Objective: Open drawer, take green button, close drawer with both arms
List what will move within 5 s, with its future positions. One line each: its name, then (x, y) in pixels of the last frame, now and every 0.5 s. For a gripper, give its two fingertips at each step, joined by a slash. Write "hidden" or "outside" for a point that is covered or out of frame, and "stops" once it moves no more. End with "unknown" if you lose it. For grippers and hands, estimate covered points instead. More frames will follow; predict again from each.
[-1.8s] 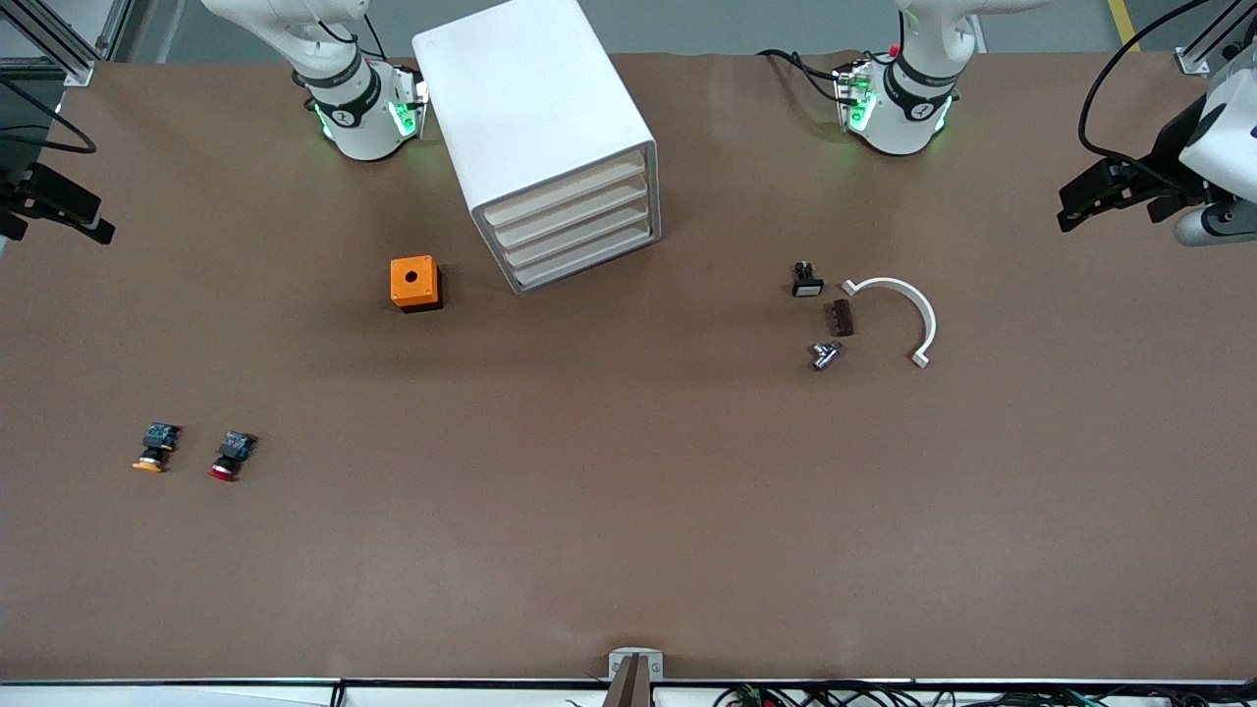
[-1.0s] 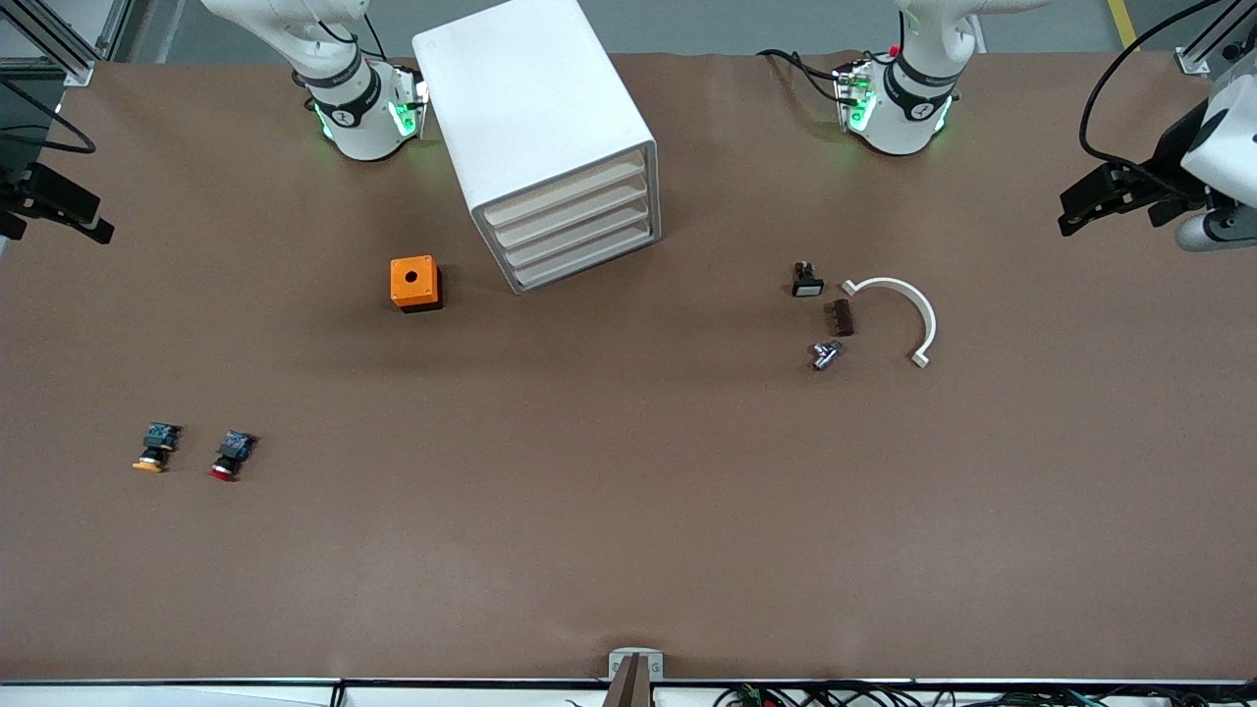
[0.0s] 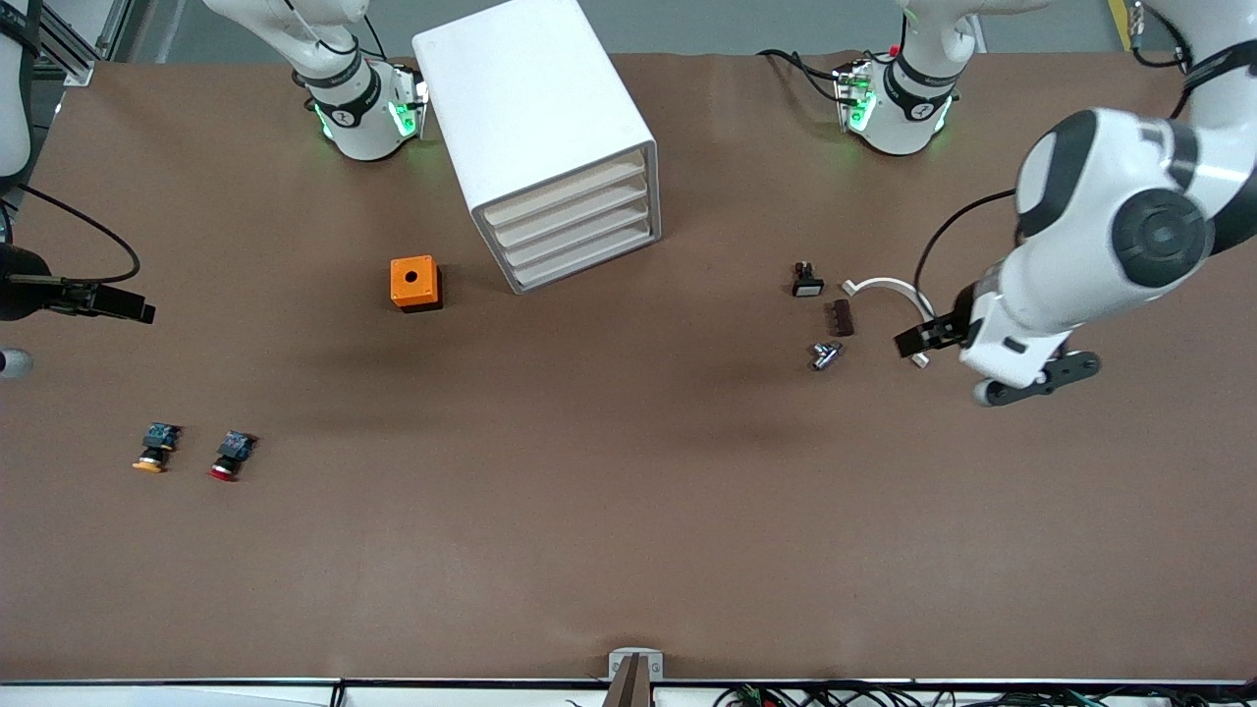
white drawer: (560, 208) (560, 208) (560, 208) (560, 208) (560, 208) (560, 208) (560, 208) (560, 208) (564, 215) (581, 247) (595, 275)
green push button: hidden hidden hidden hidden hidden hidden hidden hidden hidden (602, 264) (615, 293)
robot's left gripper: (904, 349)/(965, 328) (777, 381)/(816, 338) (674, 369)/(689, 315) (638, 340)/(635, 290) (621, 303)/(613, 259) (609, 262)/(603, 234) (605, 250)/(597, 224) (599, 237)/(593, 219) (601, 238)/(599, 232) (635, 300)/(633, 294) (648, 331)/(642, 312)
robot's right gripper: (80, 307)/(149, 315) (79, 308)/(148, 318) (81, 308)/(150, 318) (94, 305)/(161, 321) (98, 304)/(165, 320) (99, 304)/(166, 321) (194, 297)/(255, 327) (350, 297)/(401, 336) (420, 297)/(468, 336) (463, 296)/(509, 336) (503, 284)/(547, 325)

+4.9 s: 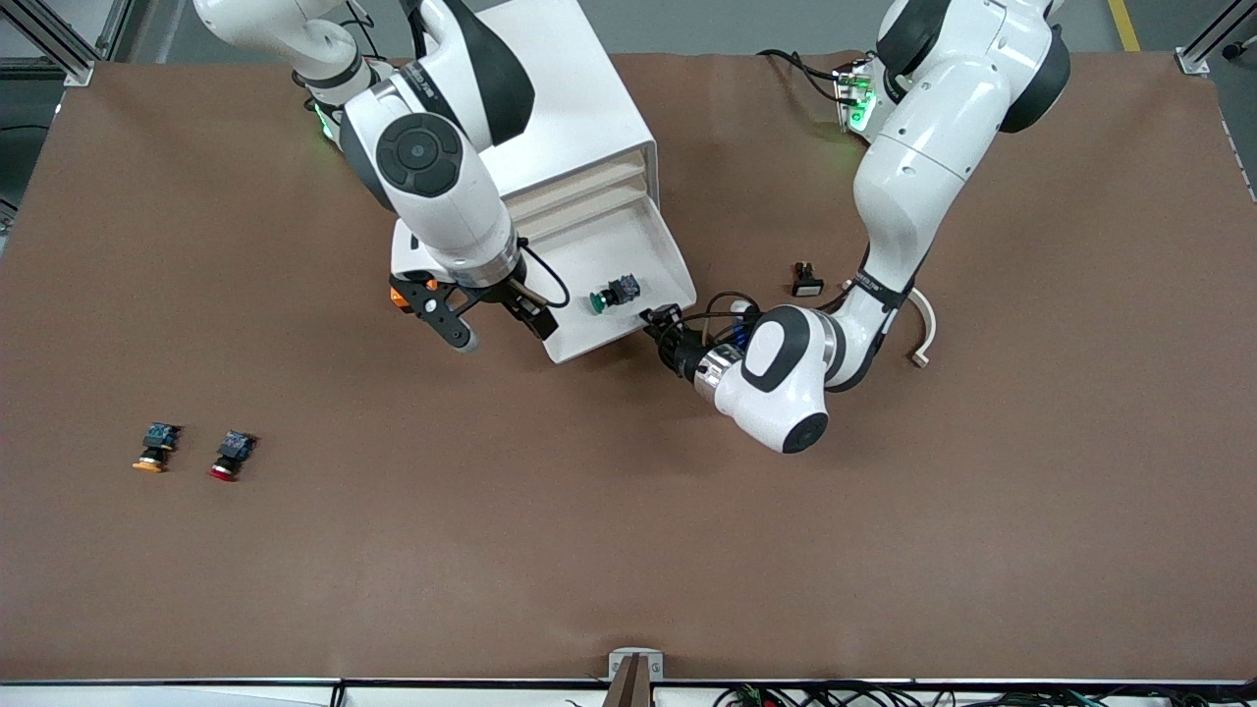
green push button: (615, 293) (615, 293) (615, 293) (615, 293) (615, 293) (615, 293) (615, 293) (586, 314) (434, 414) (291, 471) (282, 471)
robot's left gripper: (645, 323)/(642, 312) (676, 367)/(663, 325) (761, 403)/(751, 346) (841, 397)/(857, 332) (898, 351)/(949, 303) (967, 316)/(1036, 285) (1033, 278)/(1111, 260) (1041, 266)/(1121, 252) (1051, 257)/(1133, 242) stops
robot's right gripper: (496, 288)/(540, 329) (534, 266)/(576, 307) (588, 263)/(627, 301) (602, 264)/(638, 301) (607, 264)/(641, 302) (606, 270)/(639, 307) (615, 285)/(630, 302) (606, 297)/(622, 315) (428, 390)/(452, 402) (289, 453)/(313, 458) (278, 454)/(300, 459)

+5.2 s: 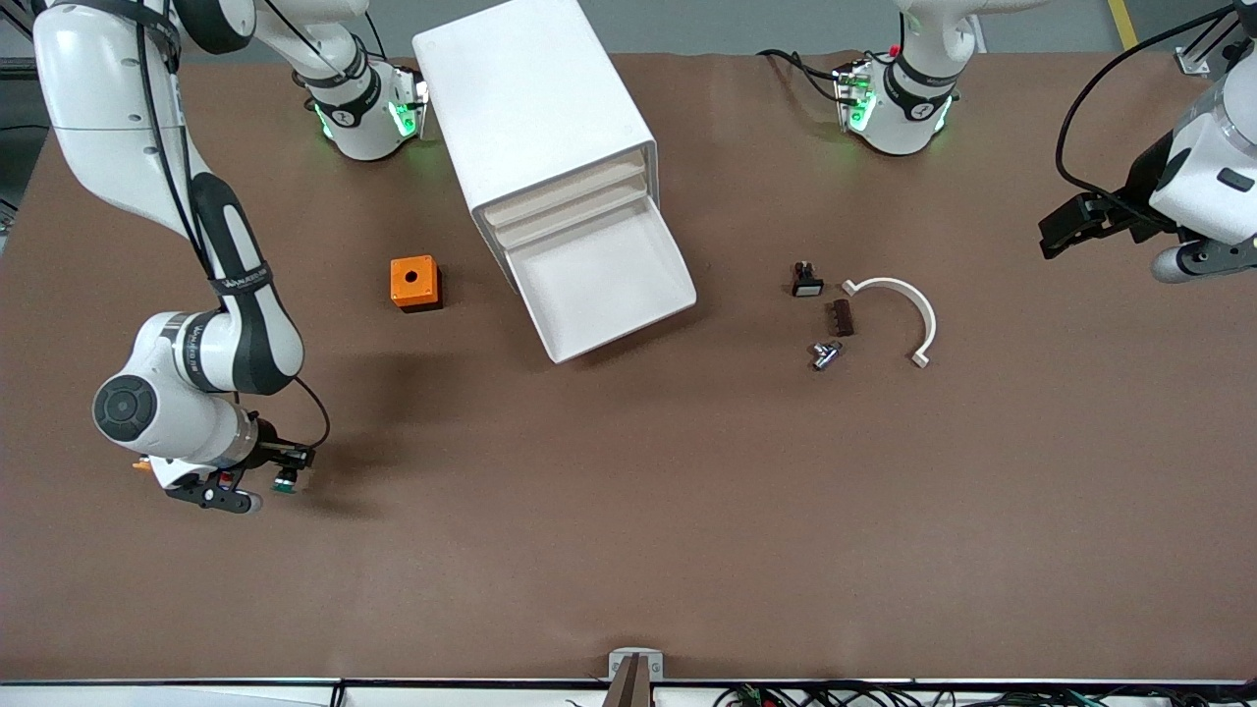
white drawer: (595, 275) (595, 275) (595, 275) (595, 275) (595, 275) (595, 275) (592, 269) (580, 247) (569, 227) (565, 218) (561, 210)
robot's left gripper: (1047, 252)/(1129, 237) (1045, 249)/(1127, 234) (1038, 249)/(1119, 235) (952, 319)/(1024, 311) (815, 390)/(873, 377) (710, 381)/(758, 357) (653, 364)/(697, 337) (619, 335)/(662, 308) (587, 297)/(629, 269) (575, 269)/(615, 240) (568, 255)/(607, 226)
robot's right gripper: (284, 454)/(306, 459) (292, 449)/(313, 454) (289, 445)/(311, 450) (275, 444)/(315, 453) (236, 437)/(291, 447) (162, 400)/(227, 403) (104, 356)/(178, 359) (93, 350)/(168, 354) (62, 337)/(138, 343) (43, 314)/(122, 320) (29, 271)/(111, 275)

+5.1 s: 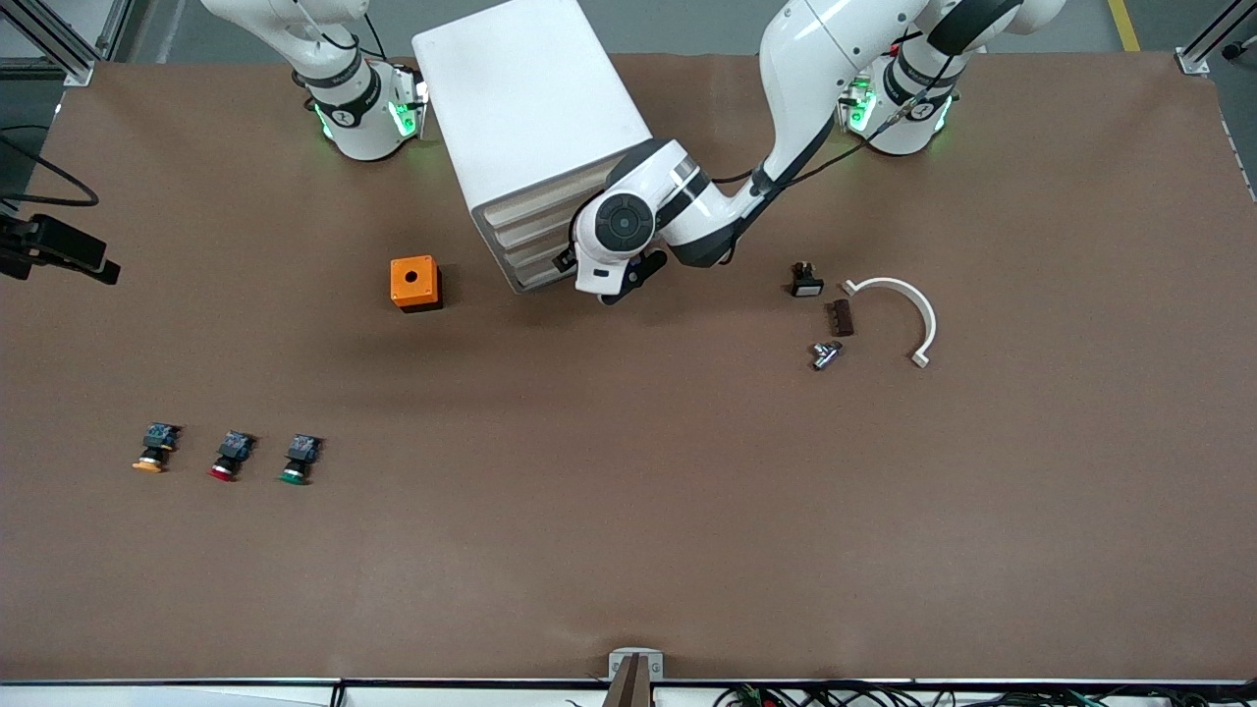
robot's left gripper: (566, 254)/(605, 224) (572, 273)/(609, 241) (675, 379)/(712, 337) (804, 413)/(846, 369) (919, 393)/(980, 360) (1000, 328)/(1078, 304) (1020, 301)/(1104, 282) stops
robot's right gripper: (33, 272)/(115, 276) (54, 280)/(135, 278) (63, 278)/(142, 278) (74, 262)/(151, 262) (70, 262)/(147, 262) (57, 260)/(137, 261) (60, 256)/(140, 257) (54, 239)/(135, 240) (56, 236)/(136, 238) (58, 235)/(137, 238) (72, 235)/(151, 235)

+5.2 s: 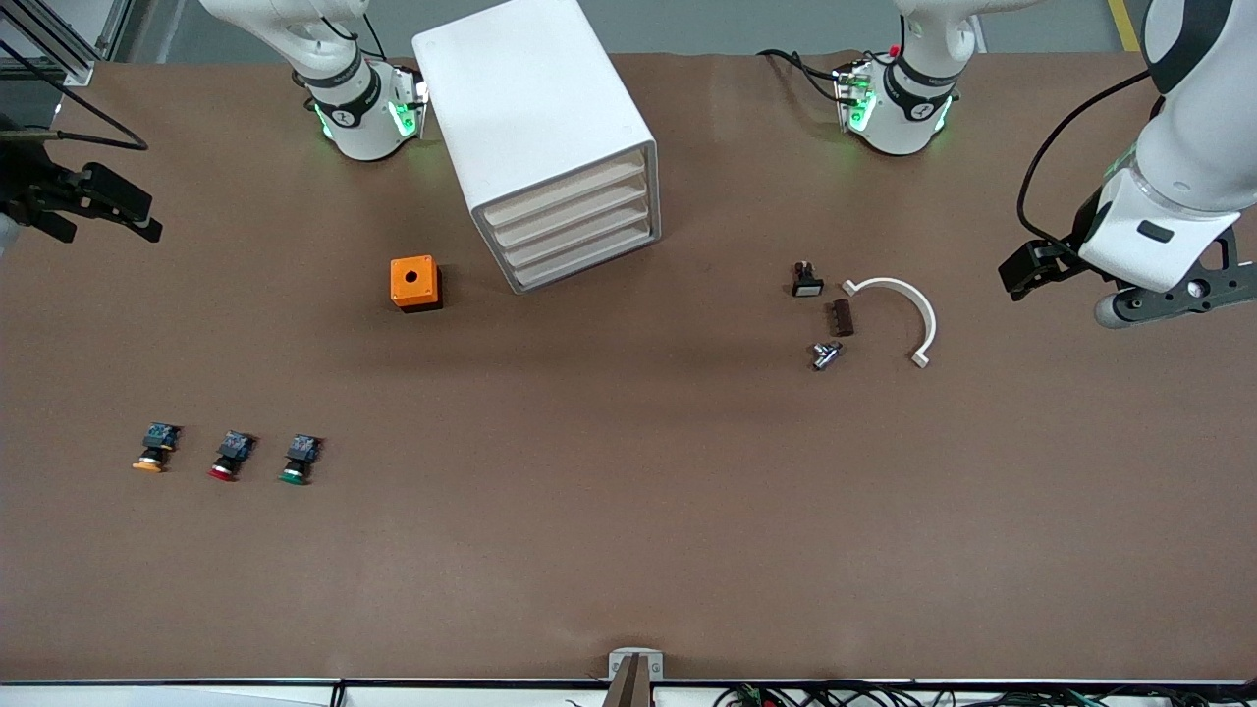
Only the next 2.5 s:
robot's left gripper: (1015, 293)/(1098, 275) (1021, 292)/(1104, 273) (1059, 274)/(1145, 259) (1055, 247)/(1139, 234) (1056, 236)/(1140, 223) (1051, 235)/(1133, 224)
robot's right gripper: (78, 235)/(156, 235) (70, 235)/(149, 235) (65, 235)/(144, 236) (59, 234)/(138, 236) (57, 235)/(136, 237) (48, 236)/(126, 239)

